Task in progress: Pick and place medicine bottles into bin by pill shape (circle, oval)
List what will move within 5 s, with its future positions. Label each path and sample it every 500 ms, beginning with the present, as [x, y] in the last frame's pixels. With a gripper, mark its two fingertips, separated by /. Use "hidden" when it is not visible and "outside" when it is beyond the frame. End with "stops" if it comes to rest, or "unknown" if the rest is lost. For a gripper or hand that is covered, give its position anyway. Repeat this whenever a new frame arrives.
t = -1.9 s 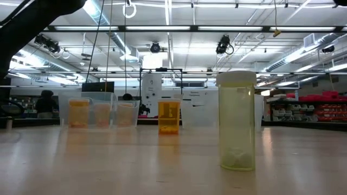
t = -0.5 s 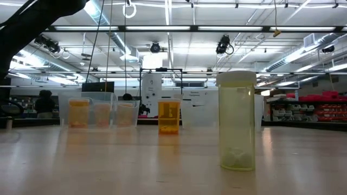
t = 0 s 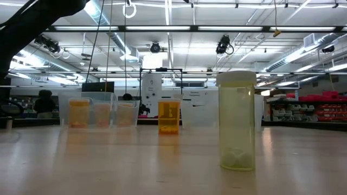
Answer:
pale yellow pill bottle: hidden hidden [248, 15] [245, 20] [244, 17] [241, 14] [238, 13] [238, 13] [238, 12] [233, 15] [230, 15]
robot's left gripper: outside outside [240, 1]/[238, 8] [243, 5]/[234, 18] [244, 5]/[232, 21] [246, 2]/[236, 17] [245, 11]/[238, 20] [244, 12]/[239, 19] [242, 14]/[238, 21] [236, 24]/[236, 23] [235, 20]/[233, 15]
robot's right gripper: outside outside [246, 14]/[248, 19] [243, 21]/[243, 30] [244, 16]/[244, 26] [239, 9]/[238, 19] [238, 9]/[237, 19] [238, 7]/[237, 20] [247, 6]/[247, 21] [249, 18]/[251, 28] [247, 11]/[244, 15]

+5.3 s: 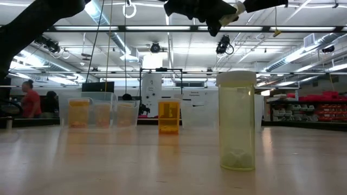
pale yellow pill bottle: [232, 14] [234, 12] [234, 10] [235, 9] [235, 9] [228, 26] [223, 60] [235, 76] [240, 89] [239, 99] [238, 106]
robot's left gripper: [238, 18]/[236, 12] [240, 15]/[238, 8] [241, 14]/[240, 6] [242, 11]/[241, 3] [236, 12]/outside [211, 4]/outside [204, 8]/[203, 4] [201, 29]/[200, 25] [182, 37]/[182, 33] [160, 29]/[159, 26] [134, 29]/[133, 26]
robot's right gripper: [247, 10]/[239, 10] [246, 13]/[237, 7] [243, 9]/[233, 1] [240, 7]/[235, 3] [240, 8]/[235, 3] [233, 24]/[228, 21] [226, 58]/[221, 56] [242, 78]/[236, 78] [242, 79]/[236, 79] [229, 91]/[225, 91] [234, 103]/[229, 103]

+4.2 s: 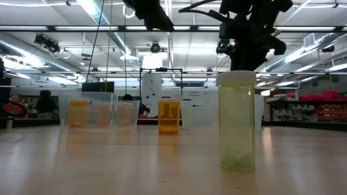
pale yellow pill bottle: [239, 94] [238, 102] [238, 109] [237, 114] stops
robot's left gripper: [174, 32]/[174, 29] [149, 27]/[148, 24] [129, 30]/[129, 27] [127, 34]/[126, 30] [127, 33]/[126, 30] [126, 34]/[126, 30] [126, 34]/[125, 31] [114, 25]/[112, 23] [94, 26]/[92, 25] [80, 28]/[78, 26] [73, 32]/[71, 30]
robot's right gripper: [237, 82]/[232, 82] [229, 96]/[224, 96] [239, 106]/[233, 106] [239, 106]/[233, 107] [231, 101]/[225, 101] [212, 64]/[204, 67] [217, 25]/[206, 34] [221, 27]/[209, 40] [185, 13]/[174, 34] [229, 57]/[201, 70] [239, 77]/[211, 80]

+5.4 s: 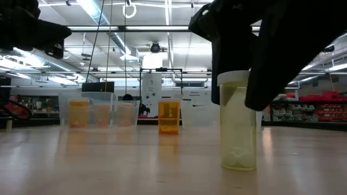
pale yellow pill bottle: [238, 120] [236, 117] [214, 90] [186, 39] [195, 53] [203, 73] [208, 103] [207, 113] stops
robot's right gripper: [250, 108]/[219, 105] [236, 104]/[215, 103] [207, 82]/[195, 83] [178, 27]/[175, 31] [191, 49]/[190, 50] [197, 66]/[196, 65] [204, 97]/[203, 96] [202, 112]/[201, 111] [201, 113]/[201, 112] [202, 113]/[203, 112] [197, 77]/[198, 79]

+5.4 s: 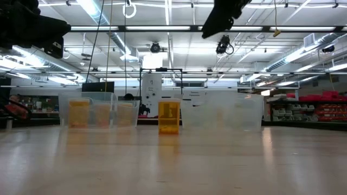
robot's left gripper: [71, 30]/[68, 27] [71, 30]/[68, 27] [71, 30]/[68, 27] [71, 29]/[68, 27] [71, 29]/[68, 27] [72, 28]/[68, 25] [77, 31]/[74, 28] [95, 35]/[94, 34] [113, 48]/[112, 46] [128, 53]/[128, 50] [138, 64]/[137, 57]
robot's right gripper: [203, 34]/[203, 39] [213, 7]/[212, 16] [246, 22]/[244, 31] [253, 17]/[249, 24] [264, 23]/[259, 29] [267, 34]/[261, 42] [266, 44]/[261, 52] stops

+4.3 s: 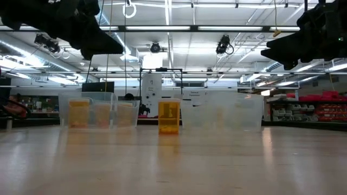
orange pill bottle: [169, 116] [169, 116] [169, 116] [169, 116] [169, 116] [169, 116] [169, 116] [159, 99] [140, 80] [118, 88] [109, 103]
robot's left gripper: [123, 52]/[122, 50] [133, 61]/[132, 56] [149, 68]/[151, 61] [172, 86]/[175, 81] [177, 94]/[180, 91] [176, 106]/[178, 107] [176, 107]/[177, 107] [170, 97]/[171, 96] [148, 73]/[148, 71] [124, 82]/[125, 83] [116, 98]/[119, 100]
robot's right gripper: [266, 46]/[260, 53] [266, 46]/[260, 53] [266, 45]/[260, 53] [266, 45]/[260, 53] [266, 48]/[261, 55] [266, 50]/[261, 57] [266, 52]/[261, 59] [266, 53]/[261, 59] stops

